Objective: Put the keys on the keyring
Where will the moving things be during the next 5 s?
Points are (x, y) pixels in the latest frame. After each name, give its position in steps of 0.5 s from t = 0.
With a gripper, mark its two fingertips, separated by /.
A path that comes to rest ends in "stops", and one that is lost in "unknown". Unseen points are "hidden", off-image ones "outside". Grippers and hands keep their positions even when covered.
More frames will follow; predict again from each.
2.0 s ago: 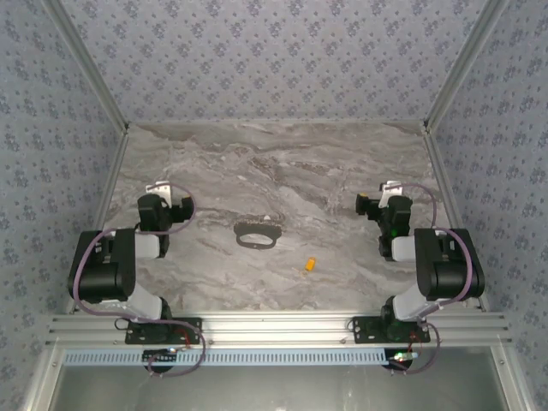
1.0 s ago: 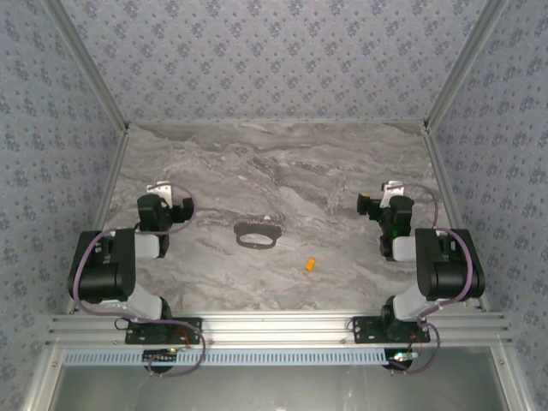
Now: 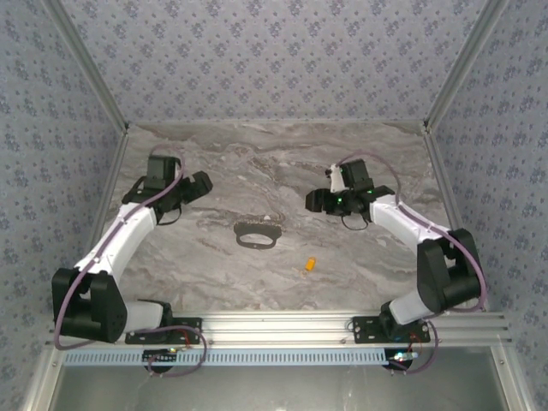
robot's left gripper: (180, 197)/(205, 183) (214, 213)/(240, 200) (216, 210)/(241, 197) (217, 209)/(242, 196) (217, 208)/(242, 195) stops
robot's right gripper: (307, 203)/(322, 206) (288, 230)/(299, 232) (282, 226)/(291, 227) (277, 231)/(286, 232) (276, 238)/(285, 239) (280, 237)/(289, 237) (276, 236)/(284, 235) (278, 238)/(284, 237) (278, 237)/(283, 236) stops

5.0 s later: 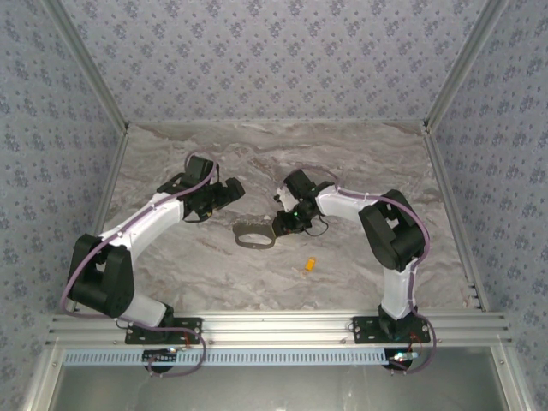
metal plate with keyrings: (256, 234) (256, 234) (257, 234) (258, 235) (258, 235) (258, 235) (257, 235) (259, 229) (272, 204) (277, 168) (274, 134)
robot's left gripper: (215, 208)/(239, 193) (215, 208)/(238, 192) (215, 207)/(238, 192) (216, 206)/(239, 191) (216, 207)/(239, 191) (215, 207)/(239, 191) (215, 207)/(238, 191) (216, 206)/(238, 190) (220, 170)/(242, 154) (240, 132)/(255, 124) (254, 98)/(261, 95)
robot's right gripper: (276, 234)/(281, 233) (276, 233)/(282, 232) (277, 233)/(284, 231) (281, 236)/(288, 235) (282, 236)/(288, 234) (279, 231)/(285, 230) (280, 232)/(285, 231) (285, 232)/(285, 232) (278, 189)/(279, 189) (275, 141)/(275, 141) (279, 107)/(279, 108)

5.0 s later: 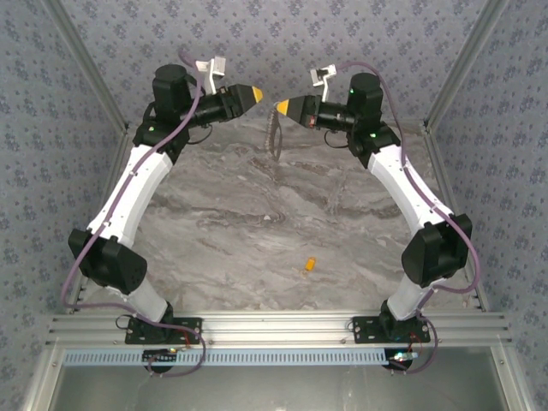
robot's left gripper: (254, 98)/(261, 95) (268, 104)/(273, 100) (270, 105)/(275, 101) (271, 99)/(274, 97) (272, 99)/(274, 98) (274, 100)/(274, 100) (274, 99)/(274, 99) (278, 100)/(278, 100) stops
robot's right gripper: (279, 107)/(279, 108) (278, 99)/(278, 99) (276, 103)/(276, 103) (276, 101)/(276, 101) (274, 103)/(274, 103) (288, 101)/(289, 104) (301, 98)/(302, 101) (287, 104)/(288, 107) (286, 99)/(286, 102) stops

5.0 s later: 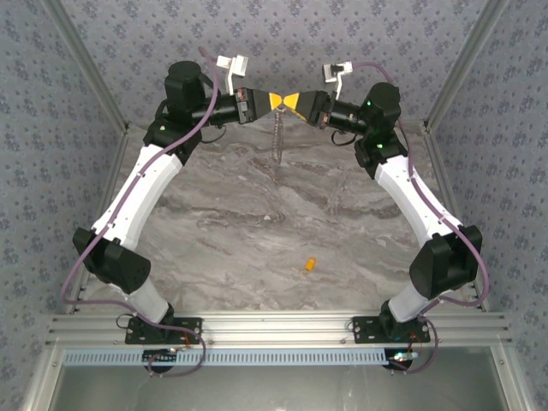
metal plate with keyrings: (278, 135) (278, 134) (283, 134) (283, 132) (284, 122) (274, 116) (268, 116) (286, 114) (286, 112) (274, 112) (276, 112)
robot's left gripper: (280, 100)/(280, 100) (279, 99)/(279, 99) (280, 99)/(280, 99) (280, 99)/(280, 99) (268, 94)/(278, 90) (239, 99)/(252, 84) (238, 95)/(245, 86) (262, 88)/(265, 81) (273, 77)/(275, 72) (276, 77)/(278, 73) (277, 79)/(278, 75)
robot's right gripper: (285, 101)/(285, 101) (283, 100)/(283, 100) (285, 99)/(285, 100) (285, 100)/(285, 101) (294, 86)/(294, 86) (282, 82)/(281, 83) (276, 83)/(276, 83) (287, 77)/(287, 77) stops

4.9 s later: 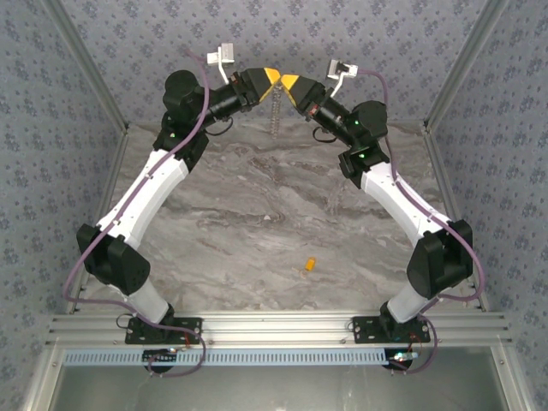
metal plate with keyrings: (276, 112) (277, 111) (278, 110) (281, 111) (285, 122) (280, 126) (284, 124) (287, 119) (291, 109) (295, 100) (284, 99)
robot's left gripper: (277, 77)/(278, 74) (277, 84)/(279, 80) (278, 81)/(278, 81) (276, 76)/(276, 76) (280, 86)/(280, 86) (281, 88)/(281, 88) (281, 87)/(281, 87) (282, 87)/(282, 87) (277, 76)/(284, 79) (269, 61)/(272, 58) (278, 61)/(280, 58)
robot's right gripper: (284, 78)/(284, 78) (284, 77)/(284, 78) (291, 75)/(290, 78) (315, 77)/(314, 82) (308, 79)/(306, 83) (298, 77)/(296, 79) (291, 82)/(290, 84) (286, 87)/(286, 88) (295, 77)/(295, 78) (302, 64)/(302, 64) (294, 64)/(294, 64)

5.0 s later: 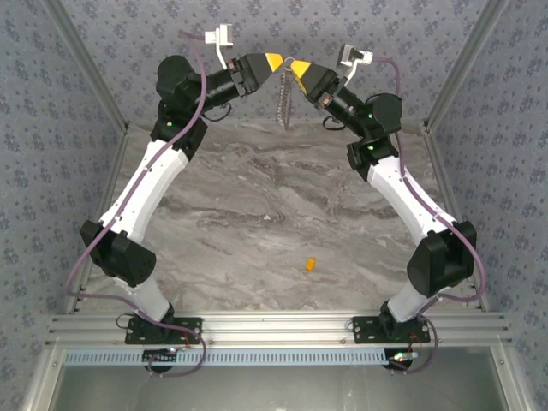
metal plate with keyrings: (284, 99) (284, 98) (286, 105) (288, 112) (289, 119) (291, 122) (292, 123) (289, 131) (290, 125) (292, 120) (293, 116)
robot's left gripper: (278, 60)/(279, 58) (280, 63)/(281, 60) (285, 62)/(285, 61) (286, 62)/(286, 62) (287, 81)/(287, 81) (288, 86)/(288, 86) (288, 86)/(288, 86) (288, 84)/(289, 86) (278, 77)/(286, 76) (281, 69)/(284, 67) (279, 70)/(281, 69)
robot's right gripper: (294, 64)/(294, 64) (292, 62)/(292, 62) (291, 62)/(291, 62) (318, 62)/(316, 66) (306, 75)/(305, 78) (294, 82)/(294, 84) (295, 83)/(295, 85) (295, 84)/(295, 84) (307, 75)/(307, 75) (300, 76)/(300, 76) (300, 74)/(300, 75)

